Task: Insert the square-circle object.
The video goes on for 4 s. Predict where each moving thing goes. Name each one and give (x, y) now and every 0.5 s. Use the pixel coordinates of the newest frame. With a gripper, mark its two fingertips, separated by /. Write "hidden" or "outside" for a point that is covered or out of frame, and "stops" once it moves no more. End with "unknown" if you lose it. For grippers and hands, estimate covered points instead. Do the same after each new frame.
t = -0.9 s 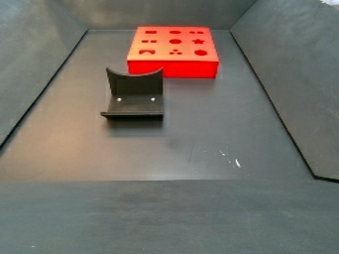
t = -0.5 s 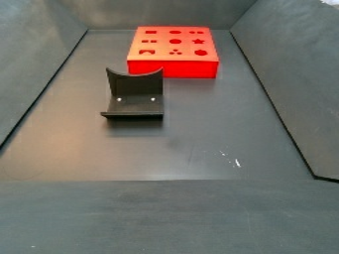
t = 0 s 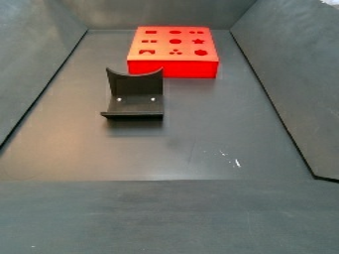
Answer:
blue two-pronged square-circle peg: hidden (180, 3) (189, 9) (195, 10) (198, 12) (200, 14) (200, 14) (198, 16) (197, 16)
robot gripper: outside outside outside (189, 2)/(206, 1) (191, 4)/(208, 3) (192, 7)/(209, 6) (192, 8)/(209, 7) (190, 11)/(207, 10) (189, 13)/(206, 13)

